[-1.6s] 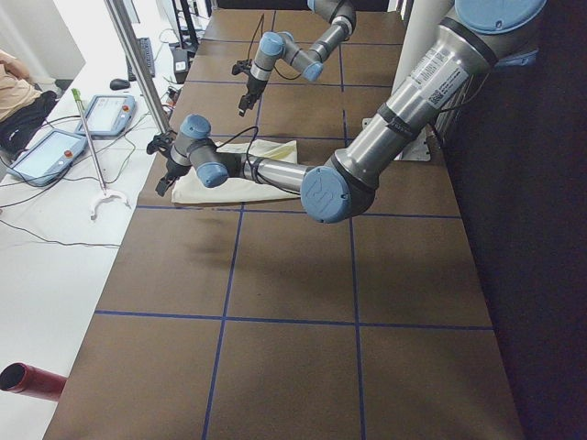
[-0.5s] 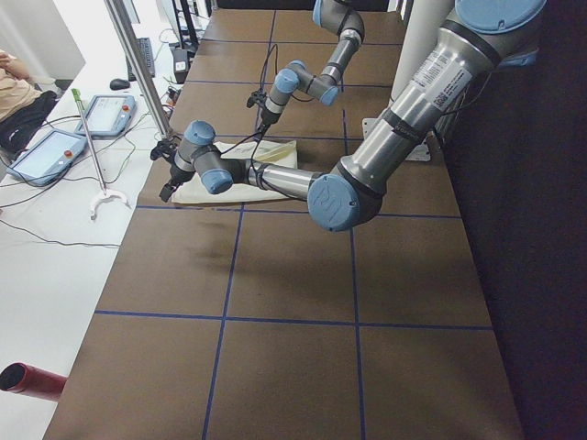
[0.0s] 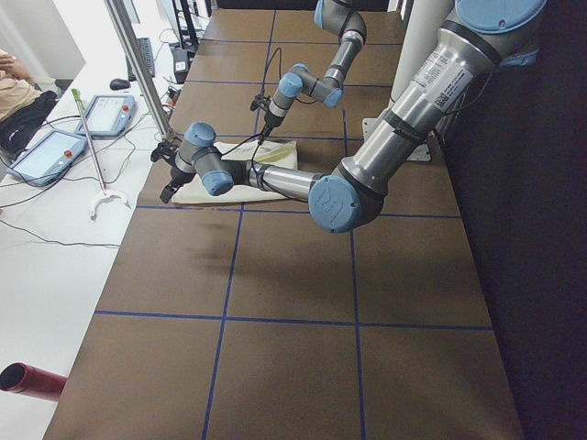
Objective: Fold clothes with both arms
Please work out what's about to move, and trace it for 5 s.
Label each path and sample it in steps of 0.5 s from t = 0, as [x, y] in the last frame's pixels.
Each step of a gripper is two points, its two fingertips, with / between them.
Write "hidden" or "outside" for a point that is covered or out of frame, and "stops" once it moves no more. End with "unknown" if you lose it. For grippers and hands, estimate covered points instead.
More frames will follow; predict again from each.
cream shirt: [240, 170] [244, 165] [248, 160] [254, 154] [264, 144] [271, 137] stops
robot's right gripper: [260, 144]/[264, 138] [261, 144]/[263, 140] [261, 139]/[261, 139] [278, 119]/[278, 119] [295, 109]/[296, 107] [298, 114]/[298, 104] [301, 126]/[297, 112] [301, 129]/[296, 112] [303, 130]/[298, 113] [305, 130]/[299, 114] [301, 124]/[295, 107]

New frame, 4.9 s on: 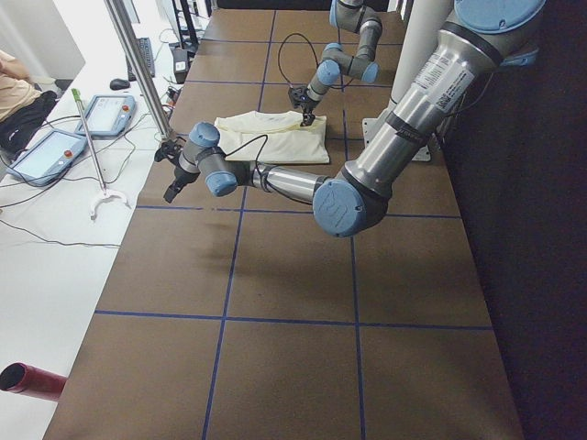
robot's right gripper: [302, 126]/[296, 109] [301, 109]/[295, 93] [296, 101]/[291, 85] [278, 112]/[274, 97] [269, 122]/[265, 109] [266, 129]/[263, 120] [264, 127]/[264, 125] [264, 120]/[264, 120] [268, 111]/[268, 111] [261, 113]/[259, 104] [245, 117]/[243, 102]

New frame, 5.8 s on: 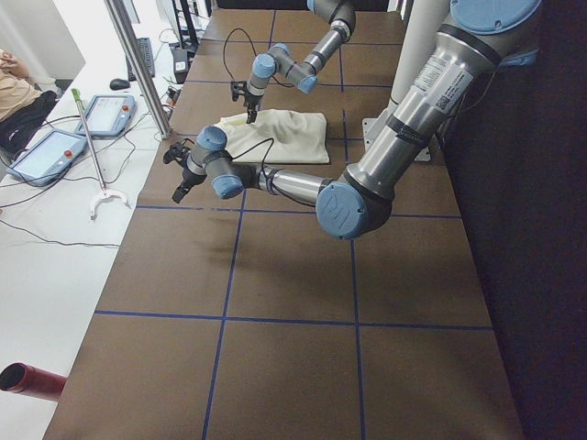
robot's left gripper: [177, 201]/[191, 186] [177, 202]/[192, 186] [178, 200]/[192, 185] [194, 191]/[206, 174] [242, 177]/[248, 157] [290, 168]/[293, 147] [314, 166]/[311, 148] [321, 164]/[317, 151] [326, 161]/[322, 149] stops
robot's right gripper: [248, 123]/[245, 107] [246, 119]/[243, 103] [238, 102]/[234, 86] [241, 97]/[239, 83] [275, 93]/[276, 83] [298, 85]/[303, 79] [306, 85]/[312, 83] stops

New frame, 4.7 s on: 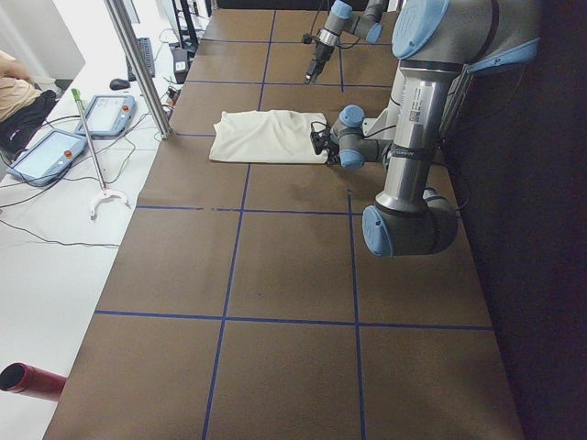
robot's left gripper: [326, 162]/[322, 150] [327, 164]/[323, 150] [327, 164]/[323, 151] [326, 161]/[323, 151] [325, 157]/[324, 154] [324, 151]/[324, 151] [322, 150]/[322, 150] [321, 149]/[321, 148] stops
robot's right gripper: [306, 85]/[311, 83] [306, 85]/[311, 83] [306, 85]/[311, 83] [306, 85]/[311, 83] [305, 87]/[311, 85] [307, 98]/[315, 95] [311, 111]/[322, 107] [311, 119]/[322, 115] [313, 121]/[324, 117] [311, 124]/[321, 119] [310, 123]/[317, 121]

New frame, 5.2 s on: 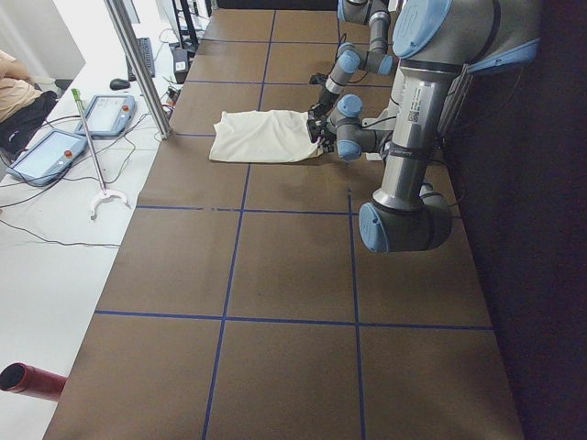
cream shirt: [270, 137] [281, 130] [292, 126] [298, 129] [294, 131] [291, 134] [290, 134] [290, 134] [289, 133] [286, 131] [283, 129]
robot's left gripper: [319, 146]/[319, 145] [322, 132]/[322, 131] [337, 107]/[337, 106] [319, 108]/[319, 107] [281, 121]/[281, 120] [269, 134]/[269, 134] [267, 138]/[268, 130] [260, 139]/[266, 122] stops
robot's right gripper: [311, 123]/[313, 122] [315, 107]/[315, 107] [334, 78]/[335, 78] [320, 86]/[320, 86] [290, 101]/[291, 101] [279, 112]/[280, 112] [275, 113]/[278, 111] [275, 111]/[282, 103] [290, 123]/[292, 111] [282, 124]/[283, 110] [249, 105]/[254, 92]

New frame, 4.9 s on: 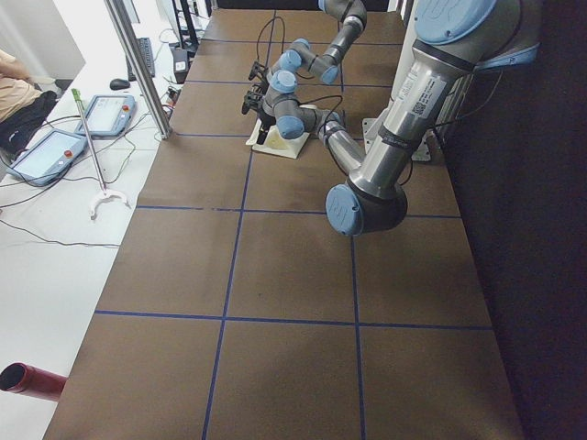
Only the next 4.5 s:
robot's left gripper: [258, 143]/[264, 125] [260, 145]/[268, 127] [268, 149]/[284, 136] [277, 151]/[295, 141] [278, 144]/[297, 134] [283, 143]/[301, 133] [285, 140]/[302, 131] [293, 138]/[298, 135] [301, 140]/[302, 140] [291, 149]/[305, 139]
robot's right gripper: [252, 108]/[257, 94] [237, 92]/[243, 83] [235, 87]/[241, 79] [236, 86]/[241, 78] [237, 86]/[243, 77] stops

